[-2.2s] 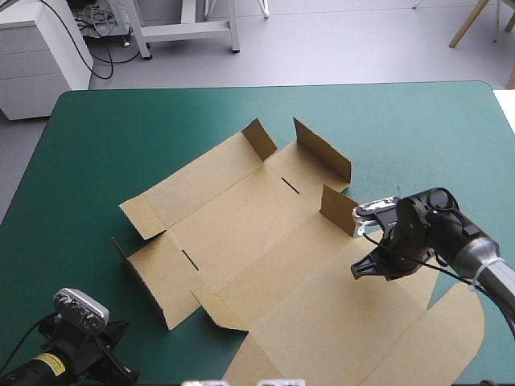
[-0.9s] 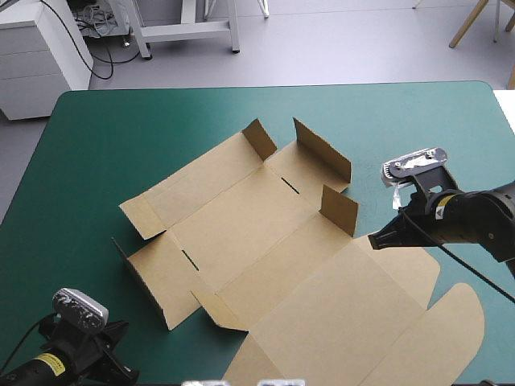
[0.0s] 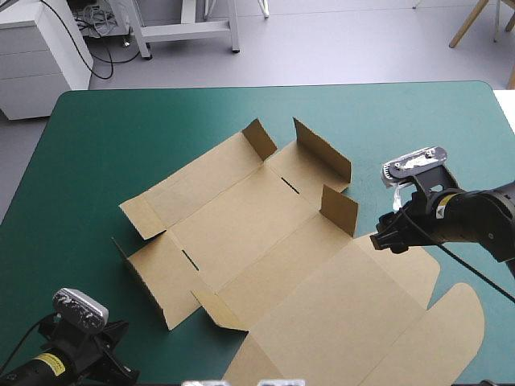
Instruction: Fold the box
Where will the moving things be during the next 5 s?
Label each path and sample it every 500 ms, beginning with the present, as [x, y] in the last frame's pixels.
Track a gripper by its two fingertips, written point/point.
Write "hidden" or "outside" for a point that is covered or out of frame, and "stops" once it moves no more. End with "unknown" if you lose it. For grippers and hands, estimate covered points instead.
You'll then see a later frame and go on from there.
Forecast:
brown cardboard box: [299, 277] [299, 277] [299, 277] [299, 277] [299, 277] [299, 277] [296, 273] [276, 271] [257, 269] [238, 266] [238, 266]
left gripper: [74, 302]/[126, 324] [72, 301]/[124, 323] [72, 301]/[124, 323] [72, 301]/[123, 323] [72, 301]/[123, 323] [72, 301]/[123, 323] [76, 299]/[130, 320] [76, 295]/[131, 315] [75, 292]/[132, 311] [74, 288]/[133, 306] [74, 288]/[133, 306]
right gripper: [398, 251]/[380, 223] [383, 242]/[363, 216] [352, 201]/[337, 180] [340, 211]/[329, 188] [336, 213]/[332, 197] [337, 211]/[338, 206] [328, 204]/[331, 199] [299, 200]/[301, 196] [270, 197]/[271, 192] [242, 193]/[242, 188] [256, 191]/[257, 168]

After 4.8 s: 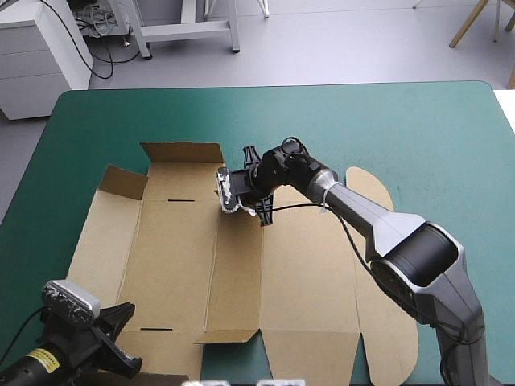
left gripper: [74, 288]/[133, 306] [74, 288]/[133, 306] [74, 288]/[133, 306] [74, 288]/[133, 306] [74, 288]/[133, 306] [75, 282]/[134, 301] [78, 267]/[136, 285] [41, 203]/[98, 208] [0, 234]/[34, 242] [0, 239]/[31, 251] [42, 267]/[74, 272]
right gripper: [242, 199]/[243, 180] [283, 177]/[284, 147] [396, 150]/[387, 129] [465, 201]/[458, 178] [466, 285]/[460, 262] [451, 317]/[446, 292] [441, 322]/[435, 297] stops

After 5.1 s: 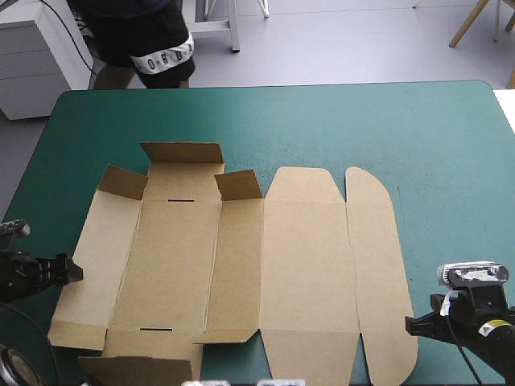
brown cardboard box: [238, 266] [238, 266] [237, 264] [235, 263] [243, 259] [269, 254] [298, 263] [316, 269] [323, 269] [327, 268] [327, 268]
left gripper: [48, 272]/[80, 275] [76, 290]/[105, 288] [83, 282]/[103, 281] [89, 274]/[101, 275] [107, 246]/[113, 249] [148, 187]/[153, 191] [219, 164]/[221, 169] [260, 168]/[261, 172] [280, 169]/[281, 174] [287, 176]/[288, 181] [287, 176]/[288, 181]
right gripper: [439, 323]/[434, 298] [439, 323]/[434, 298] [438, 324]/[433, 298] [438, 324]/[433, 298] [438, 324]/[432, 298] [438, 324]/[433, 298] [438, 324]/[433, 298] [438, 324]/[433, 298] [438, 324]/[433, 298] [438, 324]/[433, 298] [418, 330]/[410, 301]

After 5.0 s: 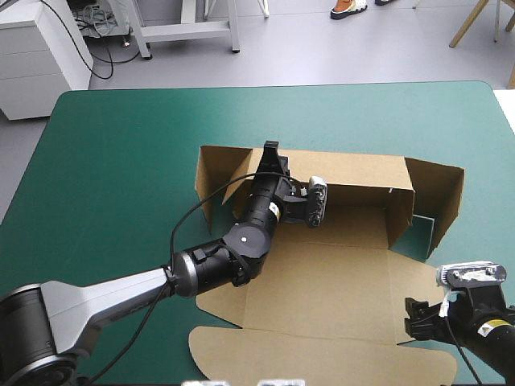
right gripper: [417, 330]/[408, 302] [419, 319]/[410, 286] [442, 218]/[437, 188] [438, 149]/[442, 120] [429, 153]/[433, 126] [431, 170]/[434, 144] [430, 206]/[431, 178] [424, 227]/[422, 199] [417, 233]/[412, 207] [412, 228]/[406, 204] [412, 223]/[408, 197]

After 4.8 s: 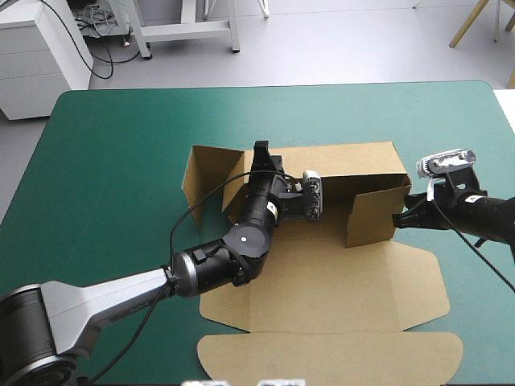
brown cardboard box: [321, 265] [322, 265] [322, 264] [322, 258] [324, 243] stops
left gripper: [281, 175]/[282, 179] [280, 174]/[282, 180] [279, 169]/[281, 185] [277, 148]/[278, 202] [277, 134]/[277, 208] [273, 135]/[273, 208] [272, 141]/[272, 208] [271, 143]/[271, 206] [226, 126]/[248, 175] [121, 122]/[168, 143] [55, 134]/[104, 145]
right gripper: [411, 224]/[407, 198] [413, 222]/[409, 196] [414, 219]/[411, 194] [414, 215]/[412, 190] [413, 203]/[410, 180] [411, 198]/[410, 174] [411, 196]/[411, 173] [412, 196]/[413, 171] [407, 194]/[405, 168] [402, 196]/[390, 172] [401, 197]/[391, 172]

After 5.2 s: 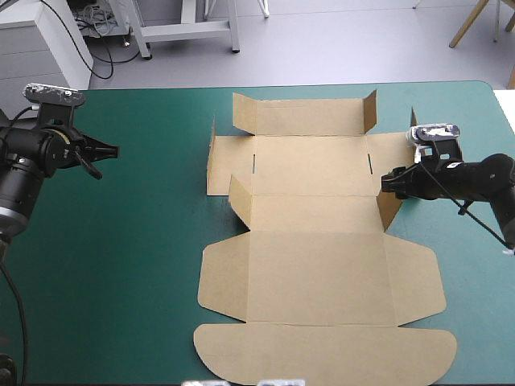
brown cardboard box: [324, 240] [324, 240] [324, 240] [325, 240] [321, 239] [294, 234] [268, 228] [239, 237] [247, 258] [244, 264] [244, 264]
left gripper: [42, 138]/[90, 150] [43, 140]/[92, 152] [43, 142]/[92, 155] [45, 142]/[93, 156] [51, 145]/[99, 159] [54, 146]/[102, 160] [57, 146]/[106, 161] [59, 148]/[106, 162] [59, 150]/[106, 165] stops
right gripper: [400, 197]/[395, 170] [394, 200]/[391, 174] [381, 207]/[389, 182] [384, 206]/[391, 191] [380, 202]/[383, 195] [339, 182]/[343, 176] [299, 163]/[302, 157] [257, 164]/[258, 158] [250, 186]/[250, 180] [243, 191]/[243, 184] [261, 175]/[260, 150]

